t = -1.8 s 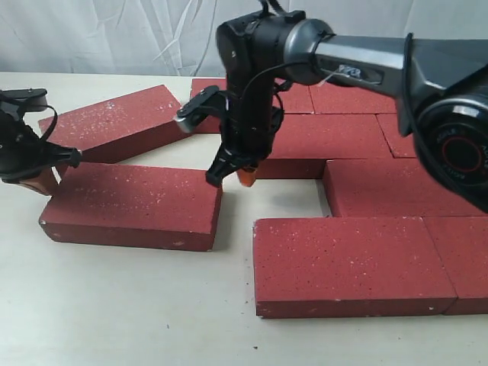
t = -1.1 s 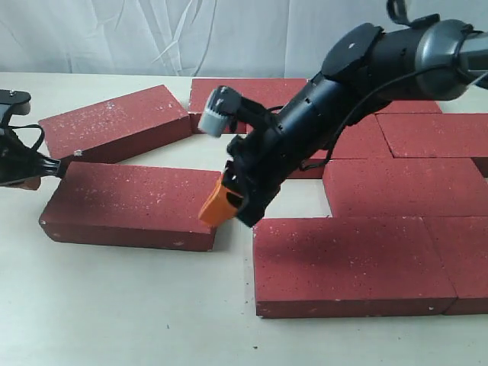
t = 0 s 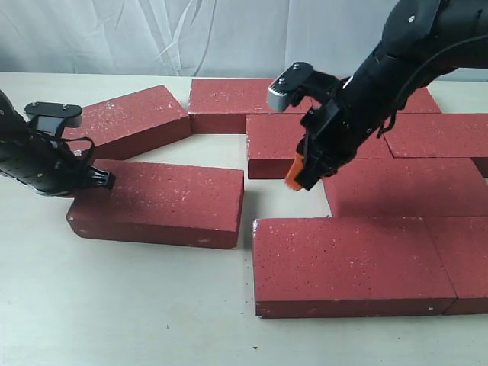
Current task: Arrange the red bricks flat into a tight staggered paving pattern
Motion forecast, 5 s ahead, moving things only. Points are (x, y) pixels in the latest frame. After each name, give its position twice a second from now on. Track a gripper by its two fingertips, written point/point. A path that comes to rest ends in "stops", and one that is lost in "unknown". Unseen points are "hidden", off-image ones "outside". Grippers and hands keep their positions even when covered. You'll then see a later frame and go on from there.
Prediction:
red brick: (158, 204) (160, 203) (162, 202) (163, 201) (164, 201) (167, 202) (164, 204) (164, 203) (172, 202) (183, 201) (185, 201)
robot's left gripper: (88, 193)/(88, 193) (89, 196)/(89, 196) (90, 194)/(90, 194) (89, 183)/(89, 183) (90, 189)/(91, 189) (91, 195)/(91, 195) (91, 188)/(91, 189) (92, 184)/(92, 184) (104, 191)/(105, 191) (113, 188)/(114, 188) (102, 186)/(102, 186)
robot's right gripper: (292, 181)/(292, 181) (201, 255)/(201, 255) (213, 238)/(213, 238) (240, 177)/(240, 177) (262, 178)/(262, 177) (259, 180)/(259, 180) (250, 194)/(250, 193) (251, 193)/(251, 192) (258, 194)/(258, 194) (277, 184)/(277, 184) (324, 161)/(324, 161)

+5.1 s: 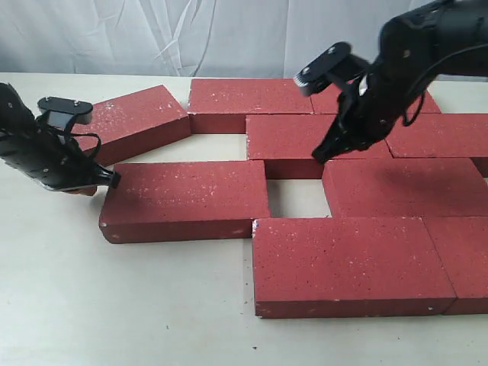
red brick: (185, 201) (185, 201) (207, 201) (228, 197) (246, 197) (252, 198) stops
robot's left gripper: (96, 190)/(96, 191) (99, 195)/(99, 195) (136, 195)/(136, 195) (161, 187)/(162, 187) (175, 186)/(175, 187) (155, 195)/(155, 195) (178, 201)/(178, 201) (173, 199)/(173, 199) (116, 169)/(116, 169) (9, 129)/(9, 129) (106, 56)/(107, 56)
robot's right gripper: (345, 146)/(345, 146) (369, 125)/(369, 125) (367, 123)/(367, 123) (366, 122)/(366, 122) (365, 121)/(365, 121) (362, 120)/(362, 120) (362, 120)/(362, 120) (362, 120)/(362, 120) (340, 114)/(340, 114) (204, 104)/(204, 104) (266, 132)/(266, 132)

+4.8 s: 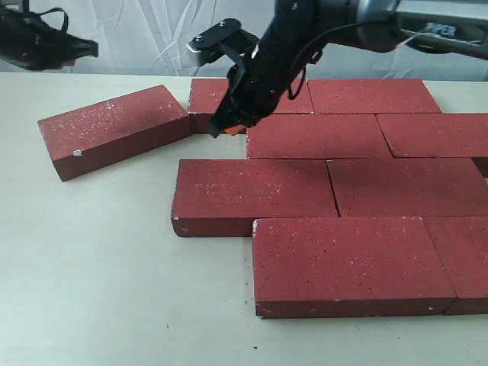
red brick with white chip: (114, 131) (114, 131) (114, 134) (110, 147) (112, 148) (114, 146) (115, 145) (115, 145) (121, 145) (149, 145) (167, 145)
robot's left gripper: (71, 60)/(71, 60) (124, 67)/(124, 67) (145, 86)/(145, 86) (153, 109)/(154, 109) (166, 117)/(167, 117) (158, 107)/(158, 107) (53, 84)/(53, 84) (21, 135)/(22, 135) (54, 144)/(54, 144) (85, 145)/(85, 145) (107, 143)/(107, 143)
robot's right gripper: (225, 130)/(225, 130) (275, 115)/(275, 115) (275, 116)/(275, 116) (275, 114)/(275, 113) stops

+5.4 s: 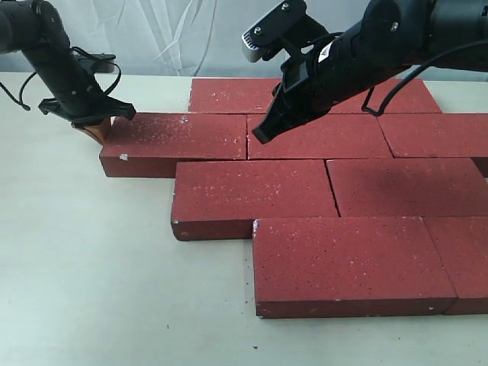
robot's left gripper: (112, 143)/(112, 143) (111, 144)/(111, 144) (92, 142)/(92, 142) (66, 136)/(66, 136) (96, 143)/(96, 143) (110, 155)/(110, 155) (102, 153)/(103, 153) (61, 127)/(61, 127) (25, 92)/(26, 92) outside outside
robot's right gripper: (272, 113)/(272, 113) (272, 113)/(272, 113) (272, 113)/(272, 113) (232, 172)/(232, 172) (205, 233)/(205, 233) (213, 225)/(213, 224) (213, 210)/(213, 210) (270, 137)/(270, 137) (430, 105)/(430, 105) outside outside

